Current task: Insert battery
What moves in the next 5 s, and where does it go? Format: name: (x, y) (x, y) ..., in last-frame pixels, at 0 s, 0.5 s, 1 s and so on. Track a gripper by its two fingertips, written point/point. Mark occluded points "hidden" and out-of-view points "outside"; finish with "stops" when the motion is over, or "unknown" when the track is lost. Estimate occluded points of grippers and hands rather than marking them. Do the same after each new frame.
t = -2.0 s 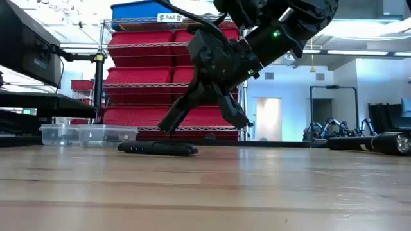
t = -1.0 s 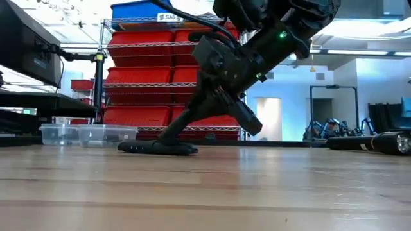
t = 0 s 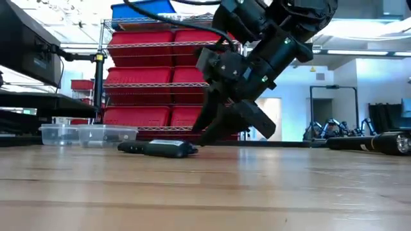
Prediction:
black battery cover: (167, 148) (167, 148) (167, 148) (167, 148) (168, 148) (171, 147) (176, 146) (179, 147) (178, 148) (177, 148) (184, 149)
right gripper: (193, 132)/(200, 145) (168, 114)/(168, 113) (161, 137)/(163, 129) (164, 158)/(170, 149) (167, 158)/(172, 150) (174, 157)/(177, 150) (178, 155)/(180, 149) (173, 143)/(175, 140) (168, 141)/(171, 139) (168, 141)/(171, 138) (186, 136)/(190, 133)

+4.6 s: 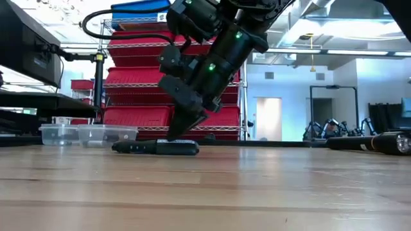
black battery cover: (177, 148) (186, 149) (194, 150) (200, 151) (200, 151) (200, 151) (215, 147) (216, 153) (219, 154) (222, 151) (215, 105)
left gripper: outside outside outside (125, 37)/(118, 35) (153, 74)/(143, 70) (182, 142)/(174, 138) (191, 151)/(184, 148) (186, 156)/(190, 150) (199, 160)/(203, 155) (208, 159)/(215, 153) (188, 120)/(196, 114)
right gripper: (168, 141)/(171, 138) (191, 135)/(194, 132) (214, 129)/(217, 126) (234, 122)/(237, 121) (246, 112)/(249, 123) (229, 134)/(238, 153) (219, 132)/(228, 150) (226, 133)/(232, 155) (224, 136)/(230, 156) (225, 149)/(228, 157) (219, 106)/(222, 111)

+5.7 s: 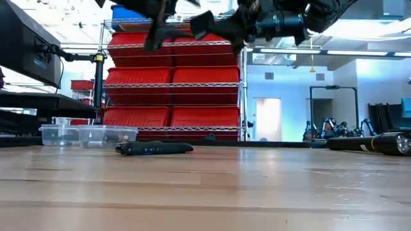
black battery cover: (202, 24) (182, 18) (180, 15) (177, 19) (167, 45) (158, 87) (173, 128) (177, 134) (178, 135) (180, 136) (184, 133)
left gripper: (149, 51)/(159, 46) (172, 42)/(180, 37) (173, 38)/(182, 33) (172, 39)/(182, 33) (166, 62)/(170, 57) (161, 99)/(156, 97) (178, 136)/(164, 137) (182, 144)/(168, 142) (184, 144)/(170, 142) (186, 144)/(173, 142) (187, 144)/(175, 142)
right gripper: (209, 24)/(212, 31) (194, 3)/(191, 13) (191, 0)/(187, 8) (191, 0)/(187, 3) (228, 17)/(226, 22) (273, 44)/(274, 52) (278, 60)/(279, 68) (280, 61)/(280, 69) stops

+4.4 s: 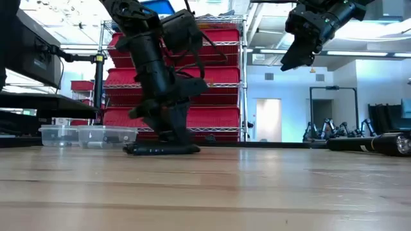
black battery cover: (179, 136) (183, 134) (187, 138) (192, 140) (201, 146) (204, 147) (206, 148) (207, 148) (207, 148) (207, 148) (203, 146)
left gripper: (186, 144)/(173, 142) (187, 144)/(175, 142) (191, 148)/(180, 144) (193, 149)/(181, 145) (195, 153)/(183, 145) (192, 153)/(182, 145) (186, 146)/(177, 141) (172, 115)/(162, 115) (144, 100)/(135, 101) (121, 136)/(109, 137) (121, 152)/(109, 153)
right gripper: (281, 63)/(282, 71) (281, 63)/(282, 71) (282, 64)/(282, 72) (283, 68)/(284, 76) (283, 71)/(284, 78) (282, 78)/(282, 86) (271, 91)/(272, 98) (253, 115)/(256, 121) (236, 137)/(240, 141) (228, 148)/(231, 151) (217, 149)/(220, 152)

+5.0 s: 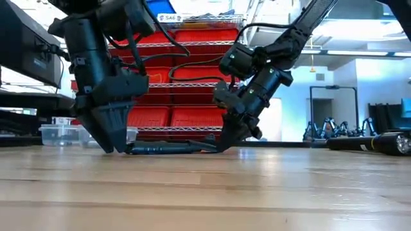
black battery cover: (203, 146) (188, 142) (187, 144) (187, 146) stops
right gripper: (217, 149)/(220, 152) (205, 146)/(209, 150) (199, 142)/(203, 146) (192, 139)/(197, 142) (186, 136)/(191, 139) (182, 136)/(186, 139) (174, 137)/(179, 140) (171, 136)/(175, 139) (171, 132)/(175, 134) (194, 124)/(197, 127) (204, 140)/(208, 143)

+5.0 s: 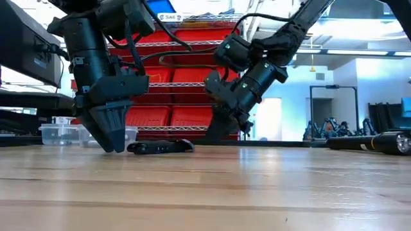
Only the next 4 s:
black battery cover: (184, 146) (182, 143) (179, 143) (178, 144) (178, 145) (178, 146) (177, 145) (174, 142) (163, 143)
right gripper: (204, 140)/(208, 143) (189, 148)/(193, 151) (181, 145)/(185, 149) (174, 139)/(178, 142) (170, 130)/(173, 133) (181, 129)/(185, 132) (194, 145)/(197, 147) (182, 147)/(186, 150) (168, 139)/(172, 142)

